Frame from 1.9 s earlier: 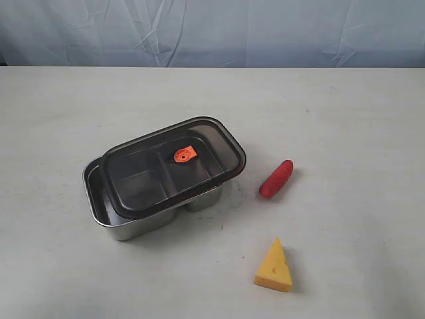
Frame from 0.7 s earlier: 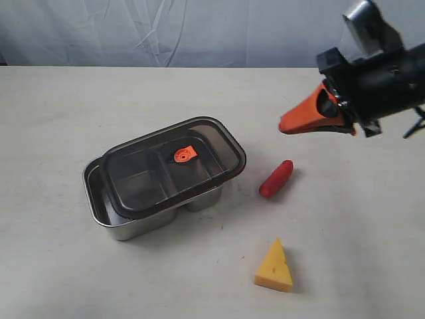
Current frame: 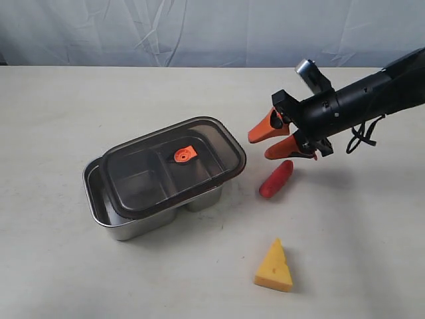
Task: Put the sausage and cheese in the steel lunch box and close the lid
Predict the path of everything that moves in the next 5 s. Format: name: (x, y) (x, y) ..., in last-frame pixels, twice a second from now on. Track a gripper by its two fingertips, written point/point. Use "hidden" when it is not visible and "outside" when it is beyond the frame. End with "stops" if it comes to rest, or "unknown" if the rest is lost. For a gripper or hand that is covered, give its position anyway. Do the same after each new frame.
transparent lid with orange valve: (173, 167) (173, 167) (173, 163) (179, 147) (237, 120) (353, 157) (378, 212) (367, 228) stops
red sausage: (276, 179) (276, 179) (276, 179) (276, 179) (276, 179) (276, 179) (276, 179) (276, 179) (276, 179) (285, 187) (291, 177)
robot's right gripper: (248, 137)/(267, 154) (218, 148)/(237, 164) (218, 153)/(227, 161) (219, 124)/(226, 129) (264, 88)/(272, 87) outside (371, 240)/(378, 229) (285, 245)/(322, 234) (268, 158)/(302, 161) (265, 173)/(296, 178) (277, 180)/(297, 182)

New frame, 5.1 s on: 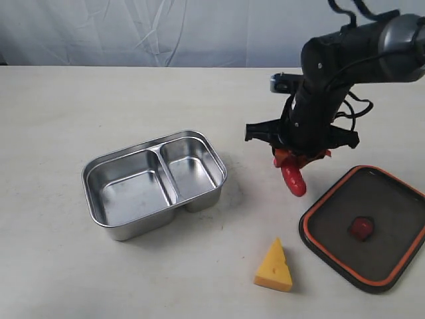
steel two-compartment lunch box: (155, 183) (155, 183) (155, 183) (155, 183) (155, 183) (155, 183) (147, 187) (141, 191) stops
red sausage: (292, 175) (186, 160) (140, 176) (137, 187) (135, 195) (136, 195) (129, 196) (124, 198) stops
yellow cheese wedge: (274, 269) (274, 269) (274, 269) (274, 269) (274, 269) (274, 269) (274, 269) (274, 269) (274, 269) (274, 271) (260, 255)
robot's right gripper: (277, 170)/(297, 172) (153, 142)/(173, 138) (117, 175)/(136, 168) (113, 183)/(144, 172) (231, 136)/(231, 136) (233, 172)/(233, 172) (224, 191)/(224, 190) (225, 187)/(225, 187) (258, 246)/(300, 242) (246, 258)/(283, 260) (260, 257)/(284, 254)

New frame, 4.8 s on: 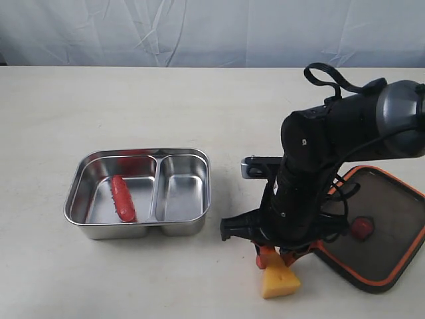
yellow cheese wedge: (278, 275) (233, 226) (189, 177) (188, 184) (186, 187) stops
robot's right gripper: (260, 265)/(284, 264) (232, 192)/(255, 191) (173, 162)/(194, 161) (170, 170)/(198, 169) (170, 148)/(203, 143) (300, 181)/(306, 177) (368, 258)/(374, 254) (304, 240)/(330, 227) (295, 215)/(324, 205) (298, 217)/(328, 211) (288, 233)/(318, 229)

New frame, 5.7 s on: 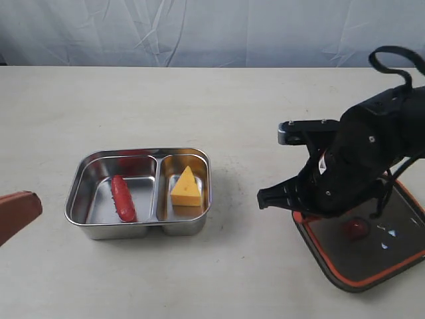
transparent lid with orange valve: (363, 229) (338, 199) (314, 170) (290, 141) (237, 135) (184, 128) (142, 123) (126, 124) (110, 123) (124, 105) (108, 91)
robot's left gripper: (36, 202)/(36, 202) (48, 217)/(49, 217) (51, 192)/(59, 212) (59, 191)/(70, 230) (75, 176)/(84, 208) (79, 161)/(90, 187) (74, 151)/(90, 180) (75, 139)/(91, 163) (75, 140)/(81, 149) (70, 138)/(78, 149) (47, 125)/(57, 136)
robot's right gripper: (299, 218)/(301, 217) (304, 167)/(306, 167) (315, 129)/(318, 129) (263, 100)/(265, 101) (217, 80)/(220, 80) (146, 88)/(149, 89) (89, 85)/(93, 85) (79, 79)/(83, 80) (26, 98)/(31, 98) (16, 127)/(21, 126) (18, 212)/(60, 193)

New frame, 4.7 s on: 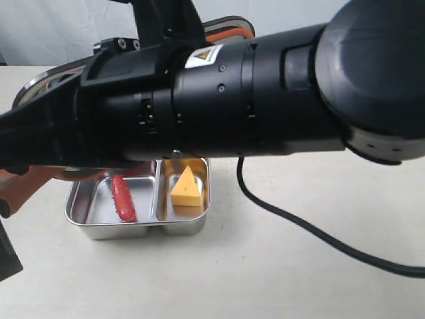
transparent lid with orange valve: (129, 98) (93, 86) (75, 106) (57, 125) (53, 151) (56, 175) (52, 169) (51, 162) (50, 161) (44, 174) (57, 155)
robot's left gripper: (69, 137)/(77, 149) (32, 111)/(42, 121) (17, 125)/(25, 140) outside outside outside outside outside outside outside/(6, 241) outside
robot's right gripper: (16, 134)/(21, 133) (63, 269)/(125, 228) (221, 166)/(265, 146) (240, 125)/(255, 126) (199, 129)/(208, 138) (195, 123)/(204, 133) (138, 115)/(162, 150) (135, 107)/(146, 124) (137, 101)/(149, 116) (132, 101)/(141, 113) (129, 90)/(138, 102)

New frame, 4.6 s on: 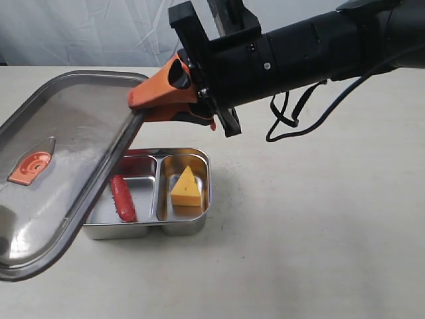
transparent lid with orange valve: (44, 172) (61, 150) (78, 129) (162, 121) (208, 117) (228, 117) (211, 127) (189, 100) (167, 59) (147, 90) (114, 134)
robot's left gripper: outside/(6, 243) outside outside outside outside outside outside stops
robot's right gripper: (131, 99)/(140, 111) (130, 88)/(138, 99) (140, 69)/(148, 80) (212, 64)/(220, 74) (256, 96)/(264, 105) (267, 90)/(275, 100) (247, 95)/(255, 104) (254, 85)/(265, 91) (244, 22)/(250, 34) (211, 84)/(214, 93) (155, 136)/(161, 145)

